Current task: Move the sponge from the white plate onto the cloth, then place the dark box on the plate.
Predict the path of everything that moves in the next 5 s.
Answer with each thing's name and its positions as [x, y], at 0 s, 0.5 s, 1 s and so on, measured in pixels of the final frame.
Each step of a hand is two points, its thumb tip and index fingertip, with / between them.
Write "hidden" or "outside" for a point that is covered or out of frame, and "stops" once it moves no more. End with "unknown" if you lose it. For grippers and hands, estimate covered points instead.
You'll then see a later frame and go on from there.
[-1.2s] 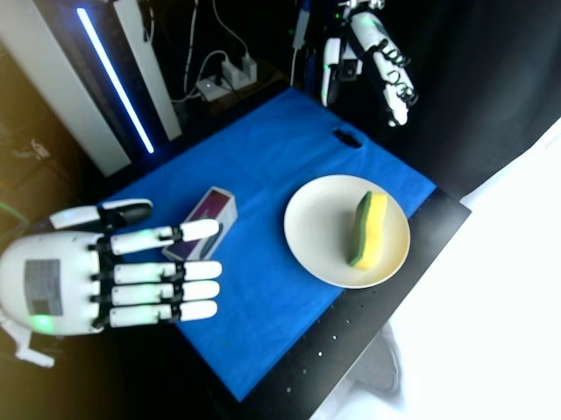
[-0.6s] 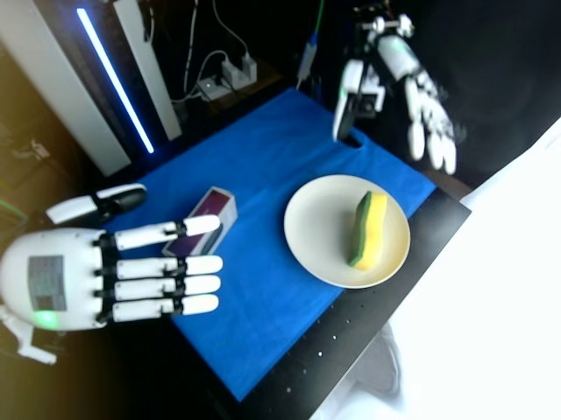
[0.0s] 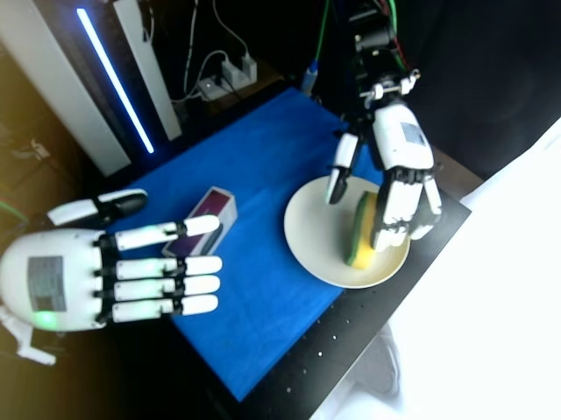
yellow and green sponge: [365, 230] [354, 218] [331, 160] [319, 145] [312, 146] stops
dark purple box: [201, 228] [201, 228] [201, 228] [201, 228] [201, 228] [201, 228] [202, 228] [204, 216] [218, 184] [323, 144] [337, 201]
left robot hand: [146, 198]/[218, 222] [148, 199]/[220, 221] [150, 196]/[221, 218] [152, 194]/[222, 218] [153, 193]/[224, 219] [159, 203]/[234, 222] [170, 217]/[242, 230] [183, 217]/[231, 231] [197, 195]/[240, 200] [302, 157]/[345, 157] [309, 185]/[374, 193]
right robot hand: [330, 202]/[378, 249] [343, 200]/[371, 227] [321, 136]/[327, 153] [292, 110]/[310, 138] [264, 101]/[304, 143] [259, 93]/[310, 131] [259, 86]/[317, 116] [260, 83]/[318, 113] [263, 84]/[326, 111] [273, 77]/[345, 87] [267, 77]/[340, 87]

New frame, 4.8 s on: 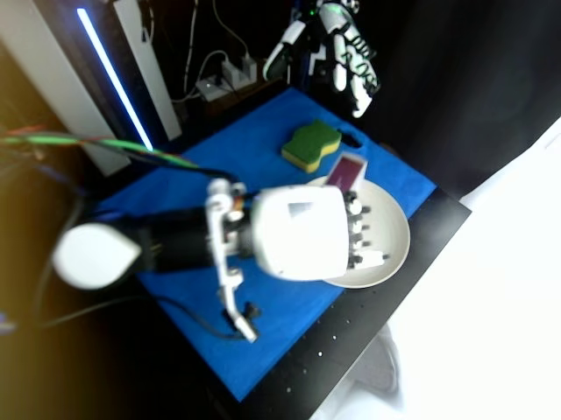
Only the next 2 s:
dark purple box: [337, 194] [336, 210] [336, 216] stops
left robot hand: [319, 198]/[359, 206] [295, 165]/[396, 175] [242, 143]/[348, 151] [171, 127]/[243, 131] [100, 112]/[138, 112]
right robot hand: [266, 78]/[339, 89] [269, 75]/[342, 84] [271, 61]/[347, 67] [272, 38]/[352, 41] [273, 15]/[357, 16]

